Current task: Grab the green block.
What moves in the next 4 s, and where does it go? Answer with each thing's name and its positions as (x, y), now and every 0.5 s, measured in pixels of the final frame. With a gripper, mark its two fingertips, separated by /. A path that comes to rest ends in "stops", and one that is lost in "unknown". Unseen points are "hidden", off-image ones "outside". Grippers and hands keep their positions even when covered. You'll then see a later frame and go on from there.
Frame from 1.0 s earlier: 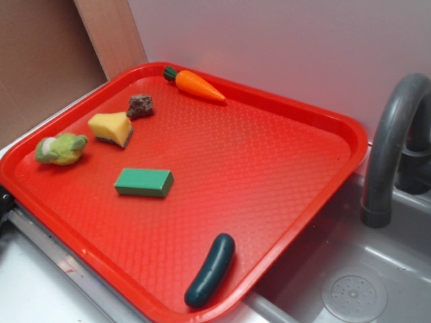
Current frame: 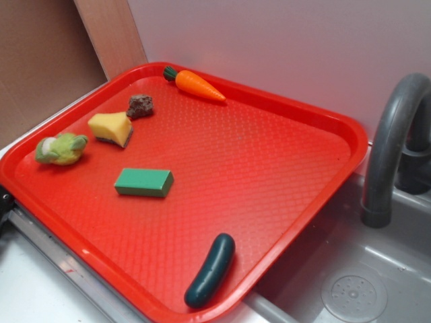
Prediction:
green rectangular block: (144, 182) (144, 182) (144, 182) (144, 182) (144, 182) (144, 182) (147, 181) (129, 179) (79, 82)
robot's right gripper: outside outside (24, 32)/(5, 70) (85, 97)/(60, 133) (110, 143)/(88, 177) (129, 159)/(109, 192) (136, 160)/(122, 189) (118, 164)/(107, 190) (47, 69)/(50, 86)

